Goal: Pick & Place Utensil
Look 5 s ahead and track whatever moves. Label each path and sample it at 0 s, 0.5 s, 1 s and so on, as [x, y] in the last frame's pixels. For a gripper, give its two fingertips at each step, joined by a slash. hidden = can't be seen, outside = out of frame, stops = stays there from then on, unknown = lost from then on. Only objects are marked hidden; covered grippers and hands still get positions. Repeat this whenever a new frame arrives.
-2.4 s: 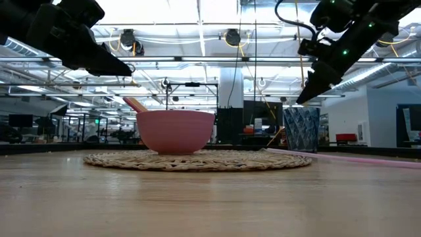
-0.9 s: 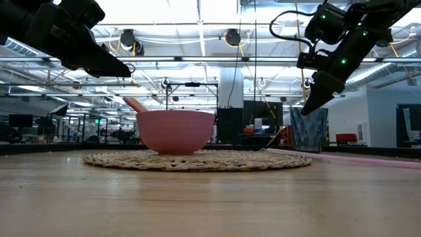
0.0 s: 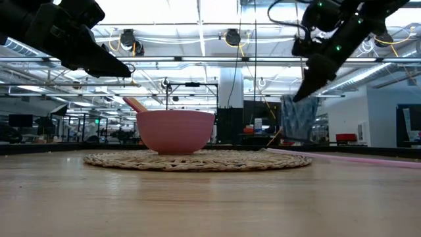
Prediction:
blue patterned cup: [298, 118] [278, 99] [265, 105] [251, 112] [243, 118] [243, 122] [244, 124] [247, 125] [246, 125] stops
robot's right gripper: [295, 100]/[295, 100] [277, 79]/[277, 79] [252, 83]/[252, 84] [243, 93]/[243, 93] [242, 98]/[242, 99] [241, 101]/[241, 101] [242, 101]/[242, 102] [246, 104]/[246, 104] [243, 101]/[243, 102] [237, 95]/[237, 97] [234, 92]/[233, 93]

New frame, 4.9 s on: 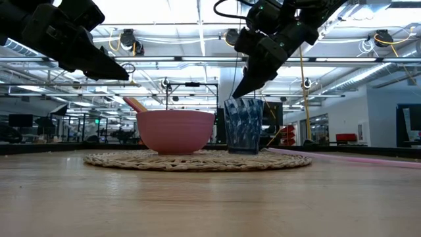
robot's right gripper: [236, 94]/[236, 95] [237, 68]/[236, 72] [275, 57]/[276, 61] [315, 107]/[319, 108] [307, 125]/[313, 128] [309, 135]/[316, 140] [309, 138]/[316, 142] [309, 136]/[317, 140] [308, 140]/[316, 143] [309, 149]/[316, 151] [313, 161]/[320, 160]

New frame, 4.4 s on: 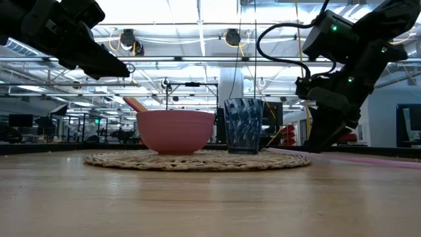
pink straw: [346, 159] [346, 159] [346, 159] [346, 159] [346, 159] [345, 158] [344, 146] [344, 134] [339, 115] [301, 82] [274, 57]
robot's right gripper: [308, 149]/[315, 151] [312, 159]/[319, 159] [314, 158]/[318, 158] [314, 158]/[316, 158] [315, 158]/[316, 158] [316, 158]/[316, 158] [317, 158]/[317, 158] [315, 139]/[315, 139] [308, 106]/[308, 106] [287, 74]/[287, 74] [266, 50]/[266, 50]

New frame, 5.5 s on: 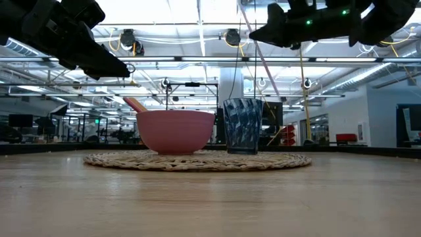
pink straw: [259, 50] [250, 49] [248, 43] [240, 47] [235, 54] [241, 65] [242, 77] [241, 88] [243, 94] [241, 93] [235, 93]
robot's right gripper: [251, 37]/[251, 37] [243, 36]/[244, 36] [242, 31]/[242, 31] [235, 30]/[235, 30] [229, 43]/[229, 43] [236, 55]/[236, 55] [236, 67]/[236, 67] [236, 79]/[236, 80] [237, 87]/[237, 87] [236, 84]/[237, 85] [235, 83]/[237, 86]

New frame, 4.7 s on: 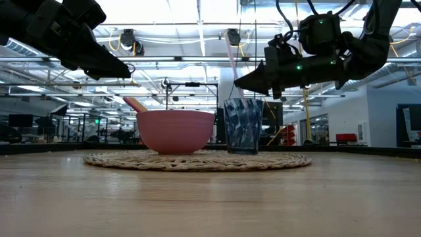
pink straw: [240, 91] [232, 95] [225, 99] stops
robot's left gripper: [131, 73]/[126, 68] [131, 73]/[126, 68] [132, 72]/[127, 67] [139, 51]/[134, 44] [143, 35]/[139, 28] [146, 29]/[144, 22] [138, 18]/[136, 9] [118, 25]/[114, 16] [118, 23]/[113, 13] [113, 16]/[105, 5] [110, 22]/[102, 12]
robot's right gripper: [236, 84]/[237, 85] [236, 83]/[237, 86] [235, 69]/[236, 72] [252, 61]/[253, 64] [264, 54]/[264, 58] [270, 57]/[270, 60] [279, 53]/[279, 57] [288, 39]/[286, 44] [299, 39]/[296, 44] [302, 35]/[300, 40] [311, 43]/[308, 48]

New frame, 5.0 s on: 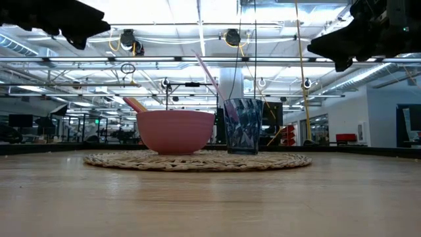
robot's left gripper: [110, 22]/[102, 12] [110, 34]/[103, 25] [105, 17]/[95, 8] [111, 32]/[102, 25] [107, 48]/[99, 41] [104, 50]/[95, 43] [98, 49]/[88, 42] [96, 59]/[86, 53] [94, 58]/[83, 51] stops
robot's right gripper: [311, 43]/[308, 48] [315, 42]/[313, 46] [323, 40]/[321, 44] [323, 45]/[321, 49] [323, 48]/[322, 52] [326, 55]/[324, 59] [329, 46]/[326, 49] [329, 49]/[326, 53] [328, 59]/[325, 62] [326, 63]/[323, 66] [329, 68]/[326, 70]

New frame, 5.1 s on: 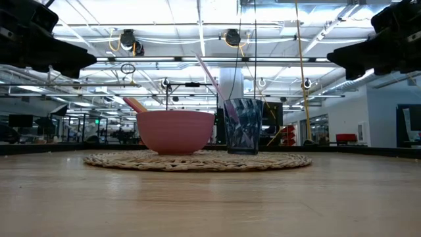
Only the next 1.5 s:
robot's right gripper: [333, 71]/[328, 73] [333, 74]/[328, 76] [330, 52]/[326, 55] [331, 51]/[326, 55]

